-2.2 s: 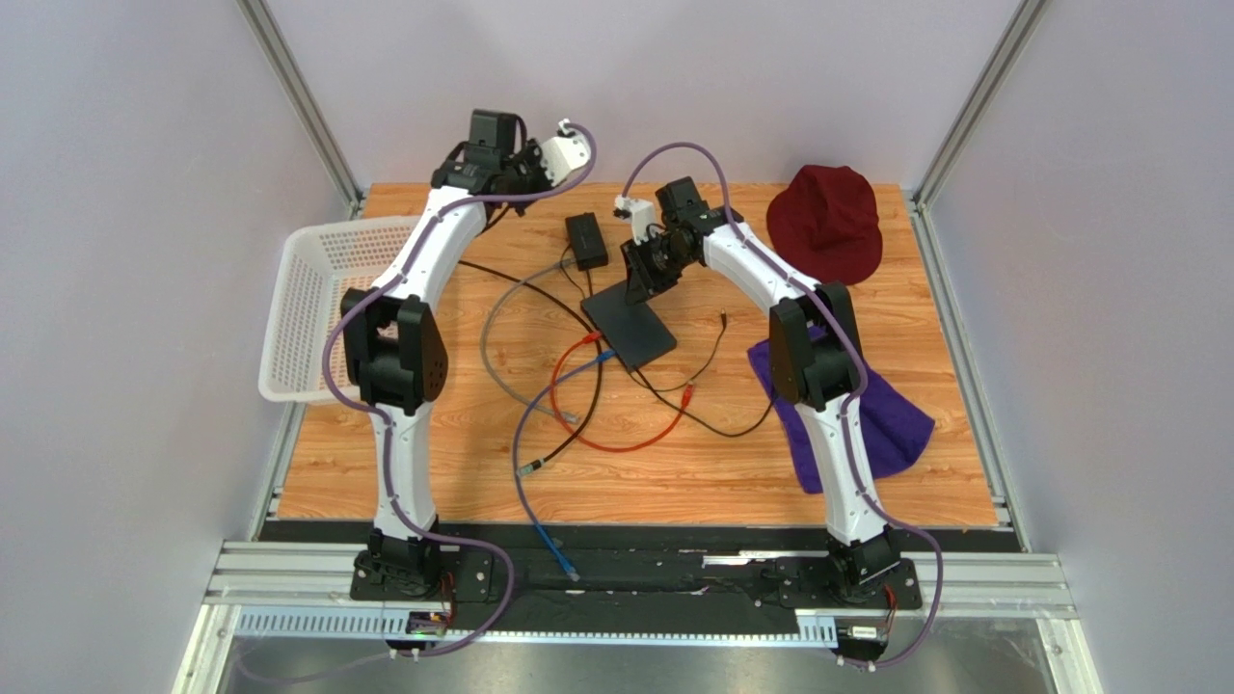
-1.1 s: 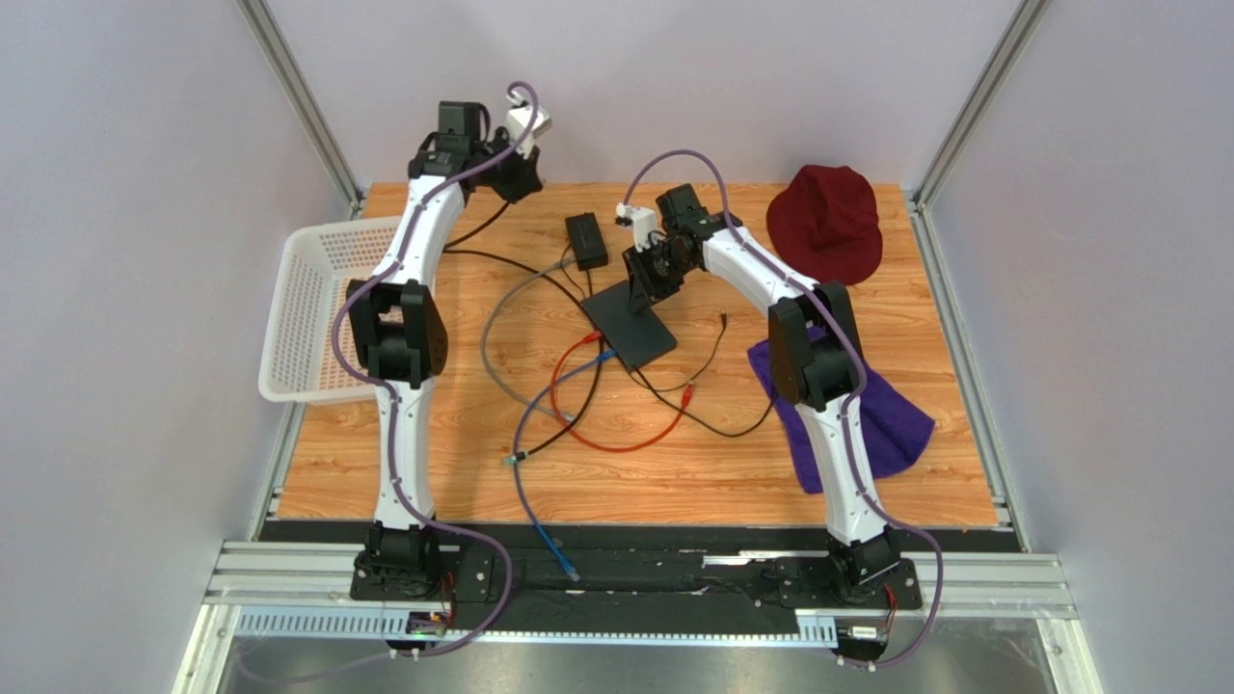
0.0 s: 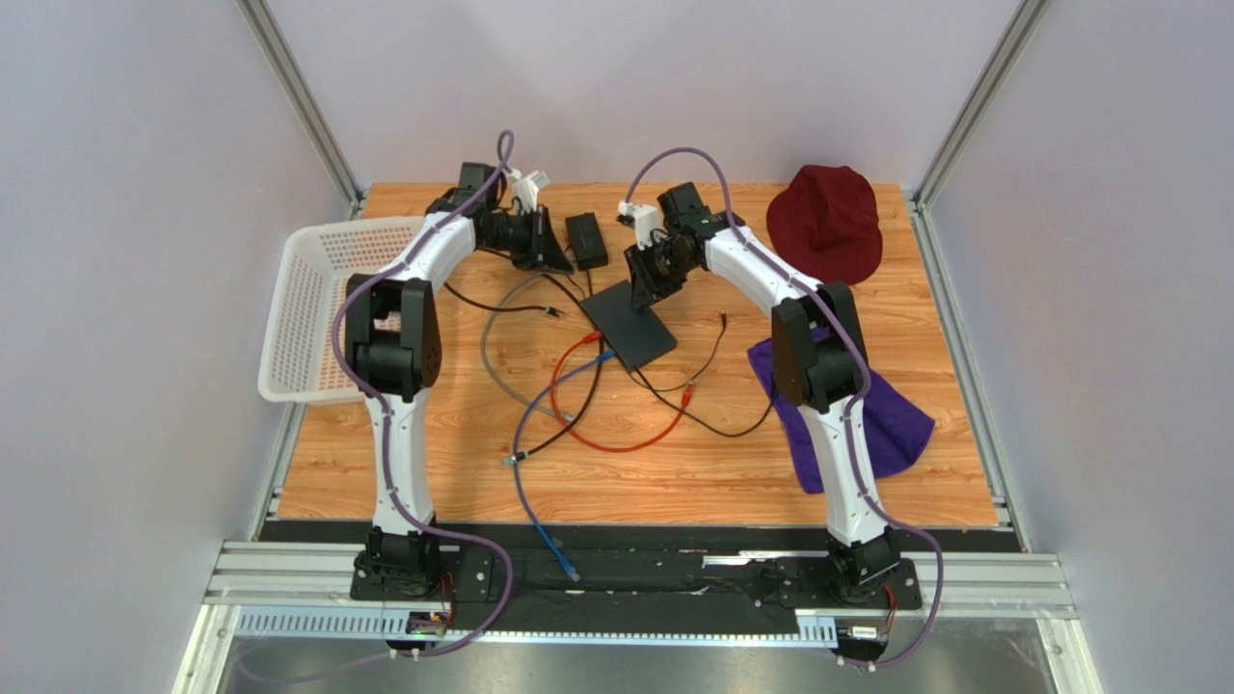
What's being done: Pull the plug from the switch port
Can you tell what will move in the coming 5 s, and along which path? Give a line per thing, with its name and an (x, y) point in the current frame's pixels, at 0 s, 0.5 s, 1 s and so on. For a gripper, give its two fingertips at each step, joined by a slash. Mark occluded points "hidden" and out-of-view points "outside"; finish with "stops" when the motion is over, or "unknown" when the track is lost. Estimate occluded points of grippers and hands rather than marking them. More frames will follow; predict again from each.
robot's left gripper: (573, 269)/(573, 269) (577, 301)/(577, 301) (597, 295)/(597, 295) (587, 294)/(597, 293) (595, 312)/(603, 310) (603, 322)/(608, 321) (606, 329)/(611, 328) (606, 330)/(610, 329) (608, 331)/(610, 331) (601, 336)/(602, 335) (599, 336)/(600, 336)
robot's right gripper: (636, 306)/(642, 303) (640, 316)/(663, 304) (644, 326)/(665, 313) (649, 320)/(651, 319) (640, 327)/(640, 327) stops

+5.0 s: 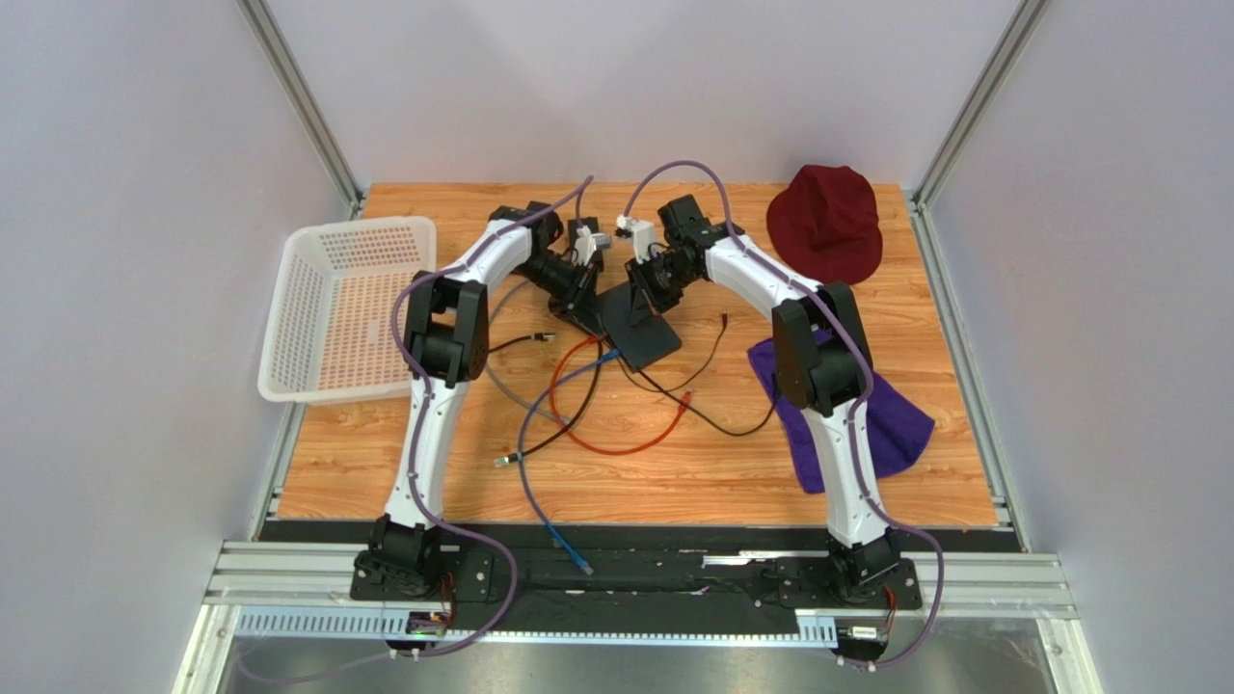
red ethernet cable: (607, 401) (603, 399) (589, 396) (573, 391) (576, 393) (558, 394) (506, 380) (472, 349) stops
robot's left gripper: (599, 336)/(600, 336) (593, 332)/(594, 332) (560, 323)/(561, 324) (515, 323)/(525, 330) (520, 373)/(533, 377) (527, 380)/(527, 380) (467, 315)/(467, 315) (458, 280)/(462, 292) (501, 245)/(517, 261) (571, 321)/(591, 330) (576, 320)/(597, 329)

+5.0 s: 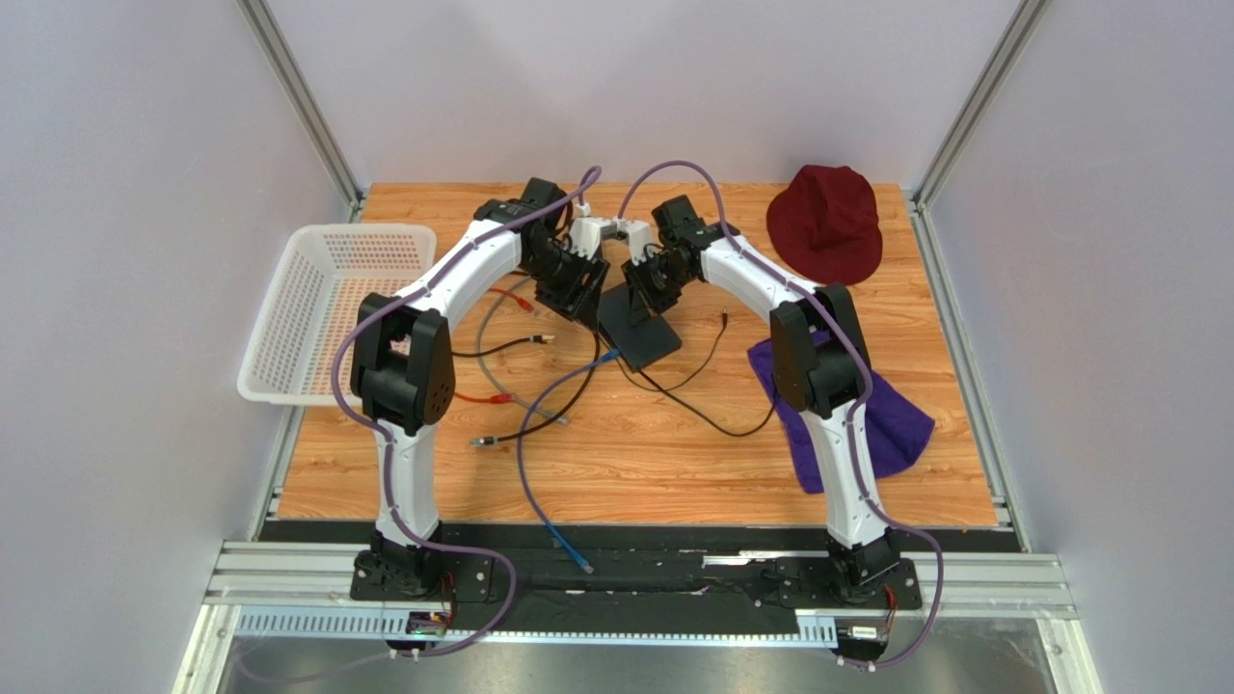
robot's left gripper: (576, 320)/(597, 329) (578, 319)/(598, 328) (591, 321)/(608, 328) (610, 331)/(622, 336) (612, 331)/(622, 336) (593, 335)/(601, 336) (603, 338)/(610, 338) (611, 340)/(620, 339) (613, 339)/(622, 337) (612, 351)/(621, 348) (614, 355)/(622, 353)
robot's right gripper: (631, 324)/(631, 324) (631, 324)/(631, 324) (632, 323)/(632, 323) (646, 324)/(646, 324) (649, 325)/(649, 325) (643, 328)/(643, 328) (645, 327)/(645, 327) (653, 328)/(653, 328) (656, 337)/(656, 337) stops

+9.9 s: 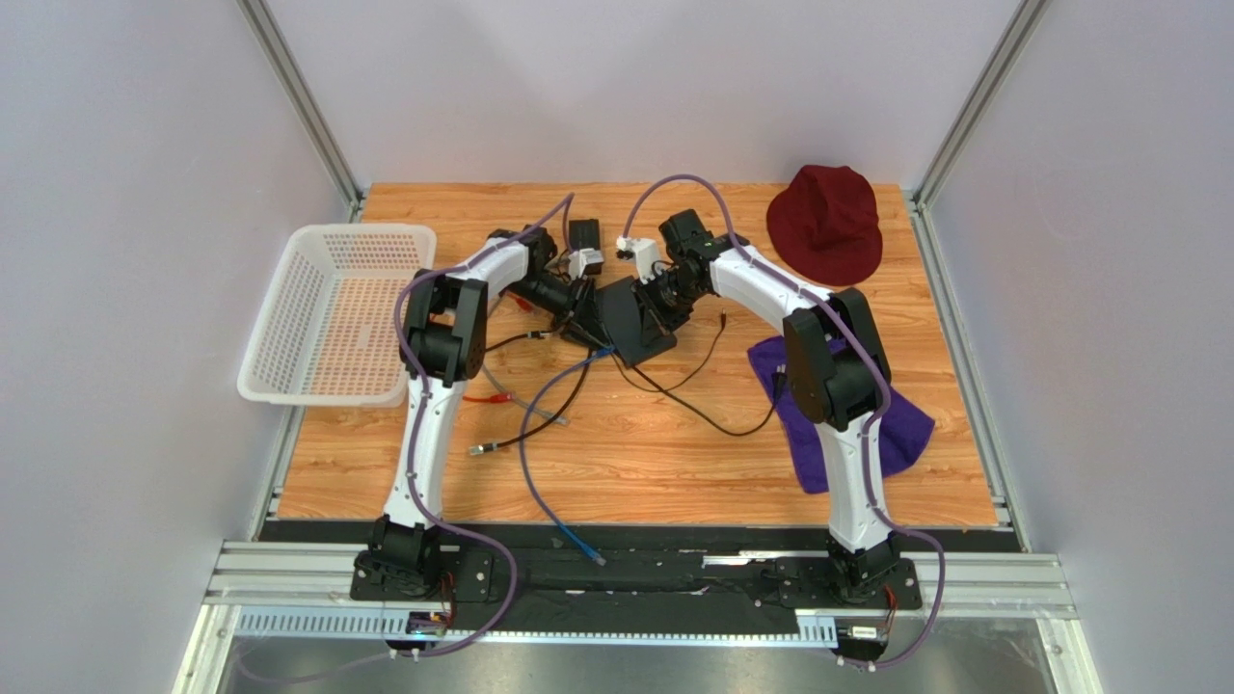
blue ethernet cable: (555, 449) (555, 449) (555, 449) (553, 453) (543, 469) (524, 379) (491, 361) stops
robot's left gripper: (607, 349)/(612, 346) (612, 349)/(616, 346) (615, 348)/(615, 348) (613, 350)/(613, 350) (593, 368)/(593, 368) (556, 263)/(556, 263) (506, 248)/(513, 257) (499, 216)/(534, 231) (492, 124)/(535, 133) (527, 152)/(576, 165) (467, 163)/(519, 168)
robot's right gripper: (644, 343)/(644, 343) (643, 343)/(643, 343) (635, 343)/(635, 343) (634, 341)/(634, 341) (636, 338)/(636, 338) (638, 335)/(638, 335) (640, 332)/(640, 332) (657, 321)/(657, 320) (713, 212)/(746, 205) (734, 179)/(783, 178) (733, 181)/(787, 175)

